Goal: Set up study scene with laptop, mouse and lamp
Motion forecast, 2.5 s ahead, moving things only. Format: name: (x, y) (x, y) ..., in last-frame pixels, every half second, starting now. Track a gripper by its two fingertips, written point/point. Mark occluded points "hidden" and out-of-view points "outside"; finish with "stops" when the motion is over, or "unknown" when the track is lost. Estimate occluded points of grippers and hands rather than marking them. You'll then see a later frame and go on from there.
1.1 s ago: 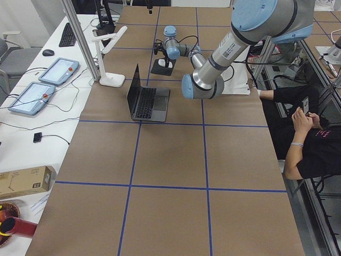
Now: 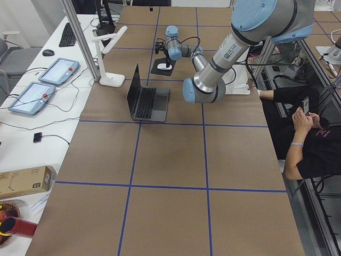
robot's left gripper: (167, 68)/(168, 58) (170, 72)/(171, 63) (165, 81)/(168, 71) (154, 108)/(159, 96) (144, 147)/(152, 132) (144, 175)/(151, 157)
robot's right gripper: (152, 11)/(150, 6) (153, 9)/(151, 3) (152, 7)/(151, 1) (157, 2)/outside (163, 1)/outside (166, 1)/outside

